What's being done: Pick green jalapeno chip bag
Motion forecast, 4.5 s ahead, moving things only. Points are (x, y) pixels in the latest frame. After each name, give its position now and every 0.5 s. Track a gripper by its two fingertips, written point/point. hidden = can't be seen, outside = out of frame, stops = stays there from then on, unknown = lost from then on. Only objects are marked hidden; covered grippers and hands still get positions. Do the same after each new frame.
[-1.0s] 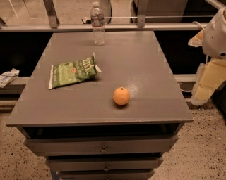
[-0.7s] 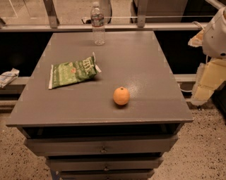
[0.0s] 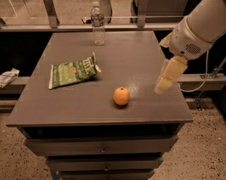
green jalapeno chip bag: (73, 72) (73, 72) (73, 72) (73, 72) (73, 72) (73, 72) (73, 73) (74, 72) (78, 69) (78, 55)
robot gripper: (158, 92)/(158, 83) (146, 90)/(146, 80) (133, 87)/(135, 78) (113, 82)/(116, 72) (94, 75)/(97, 66) (84, 74)/(88, 66) (80, 73)/(84, 68) (81, 69)/(84, 68) (85, 63)/(87, 63) (86, 44)/(87, 45)

